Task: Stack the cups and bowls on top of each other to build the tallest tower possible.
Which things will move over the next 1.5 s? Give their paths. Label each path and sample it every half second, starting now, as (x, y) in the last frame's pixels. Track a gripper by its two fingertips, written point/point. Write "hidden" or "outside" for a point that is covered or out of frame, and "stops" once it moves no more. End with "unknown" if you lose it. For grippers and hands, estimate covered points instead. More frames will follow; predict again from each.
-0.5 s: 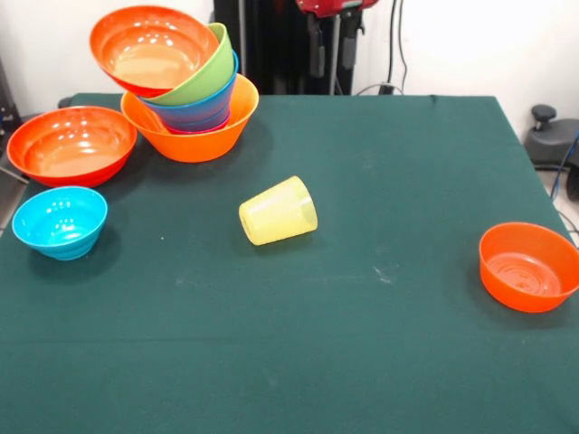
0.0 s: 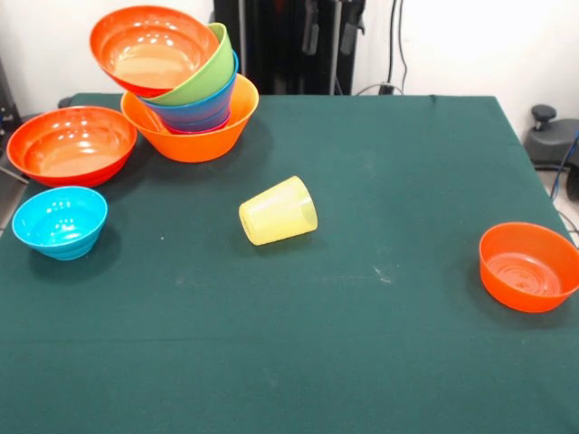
gripper: (347, 53)/(320, 54) (339, 25)/(305, 20) (340, 21)/(306, 16) (322, 12)/(322, 12)

